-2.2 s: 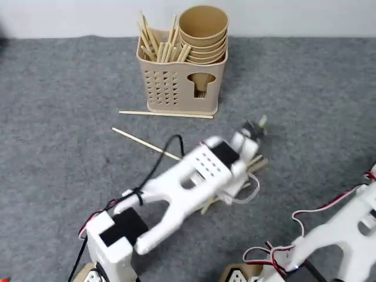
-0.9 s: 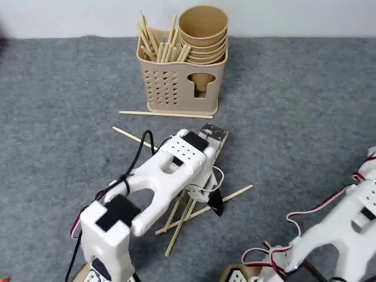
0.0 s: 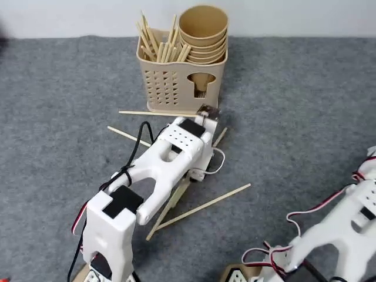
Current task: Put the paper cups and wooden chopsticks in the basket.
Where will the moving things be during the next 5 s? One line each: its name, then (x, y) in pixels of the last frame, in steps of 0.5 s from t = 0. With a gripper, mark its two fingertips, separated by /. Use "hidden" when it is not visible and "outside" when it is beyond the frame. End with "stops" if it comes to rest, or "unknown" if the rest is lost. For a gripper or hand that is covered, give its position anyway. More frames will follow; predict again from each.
wooden chopstick: (200, 168) (200, 168) (200, 168) (200, 168) (200, 168) (203, 144) (219, 137) stops
wooden chopstick: (176, 198) (176, 198) (176, 198) (176, 198) (176, 198) (187, 176) (224, 140) (217, 94) (150, 35) (150, 35) (154, 42)
wooden chopstick: (186, 180) (187, 180) (187, 180) (187, 180) (187, 180) (190, 159) (222, 137) (215, 93) (148, 36) (149, 36) (152, 43)
left gripper: (186, 178)/(193, 182) (187, 179)/(194, 182) (186, 182)/(211, 197) (177, 179)/(206, 192) (178, 180)/(197, 191) (189, 157)/(196, 161) (226, 129)/(231, 132) (218, 77)/(223, 79) (145, 3)/(150, 3) (141, 5)/(147, 5) (144, 8)/(155, 9)

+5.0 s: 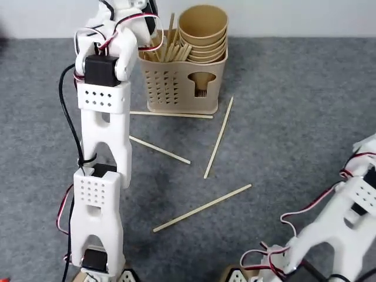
wooden chopstick: (166, 115) (166, 115) (166, 115) (166, 115) (166, 115) (166, 115) (166, 115) (166, 115) (167, 114) (169, 114) (170, 129)
wooden chopstick: (154, 42) (154, 48) (154, 52) (155, 52) stops
wooden chopstick: (152, 43) (152, 49) (152, 53) stops
left gripper: (144, 8)/(155, 9) (131, 5)/(149, 5) (116, 12)/(140, 13) (96, 60)/(122, 71) (97, 97)/(114, 118) (125, 102)/(136, 119) (128, 107)/(136, 128) (128, 107)/(136, 129) (132, 110)/(137, 126) (136, 113)/(139, 124) (137, 103)/(139, 110)

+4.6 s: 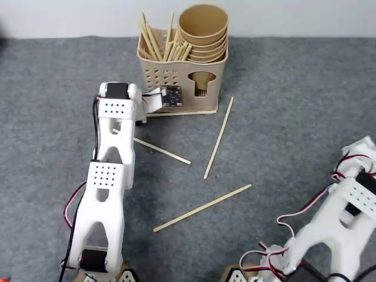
wooden chopstick: (169, 114) (170, 133) (171, 141) (171, 141) (171, 141) (171, 141) (171, 141) (172, 138) (159, 153) stops
wooden chopstick: (146, 144) (146, 144) (146, 144) (146, 144) (146, 144) (142, 143) (138, 142) (156, 123) (115, 145) (120, 98) (173, 36)
wooden chopstick: (156, 51) (157, 50) (168, 49) stops
wooden chopstick: (154, 52) (155, 51) (166, 51) stops
beige plastic basket: (182, 74) (183, 73) (196, 72) stops
stack of brown paper cups: (203, 42) (204, 41) (218, 39) stops
left gripper: (137, 114)/(139, 123) (136, 100)/(139, 107) (144, 89)/(146, 95) (111, 91)/(117, 100) (54, 91)/(63, 96) outside outside outside outside outside outside
right gripper: (360, 167)/(372, 166) (355, 165)/(369, 164) (352, 164)/(367, 163) (312, 166)/(329, 163) (213, 157)/(235, 149) (192, 160)/(212, 149) (172, 163)/(189, 148) (175, 149)/(180, 145) (142, 169)/(146, 165) (116, 103)/(122, 100) (169, 31)/(176, 29)

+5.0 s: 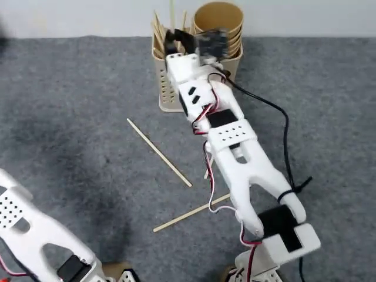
wooden chopstick: (159, 153) (159, 153) (159, 153) (159, 153) (159, 153) (159, 153) (157, 148) (146, 126) (136, 103) (135, 81) (150, 61)
wooden chopstick: (173, 36) (164, 38) hidden hidden (179, 59) (179, 59) (179, 59) (179, 59) (179, 59) (179, 59) hidden
right gripper: (169, 31)/(176, 29) (159, 18)/(165, 18) (161, 26)/(175, 23) (139, 15)/(153, 11) (139, 139)/(155, 129) (162, 164)/(175, 154) (161, 157)/(167, 152) (150, 135)/(156, 130) (139, 112)/(144, 108) (137, 87)/(143, 84) (148, 59)/(158, 56)

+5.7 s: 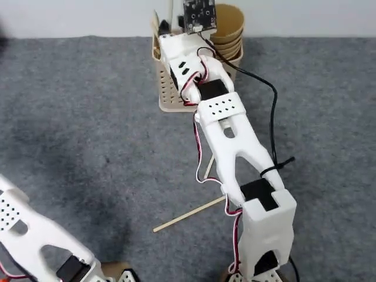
wooden chopstick: (170, 32) hidden (170, 53) stops
left gripper: outside outside (38, 47)/(55, 50) (142, 89)/(160, 96) (195, 138)/(218, 147) (216, 161)/(241, 173) (213, 154)/(235, 165) (208, 153)/(219, 159) (205, 153)/(211, 156) (202, 154)/(215, 161) (199, 154)/(216, 165)
right gripper: (164, 20)/(179, 16) (159, 3)/(176, 3) outside outside outside outside outside outside outside outside outside

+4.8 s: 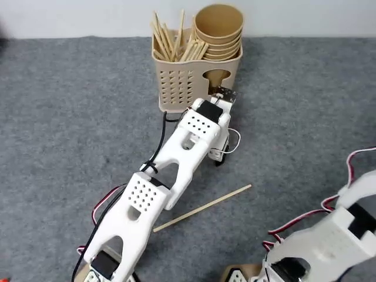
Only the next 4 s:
wooden chopstick: (213, 137) (213, 138) (213, 138) (214, 138) (224, 105) (234, 73) (244, 40) (185, 39) (149, 38)
left gripper: (199, 154)/(217, 166) (199, 154)/(214, 164) (200, 155)/(211, 162) (200, 155)/(207, 160) (215, 112)/(222, 115) (229, 69)/(237, 71) (243, 25)/(251, 26) (178, 11)/(185, 12) (139, 2)/(146, 3)

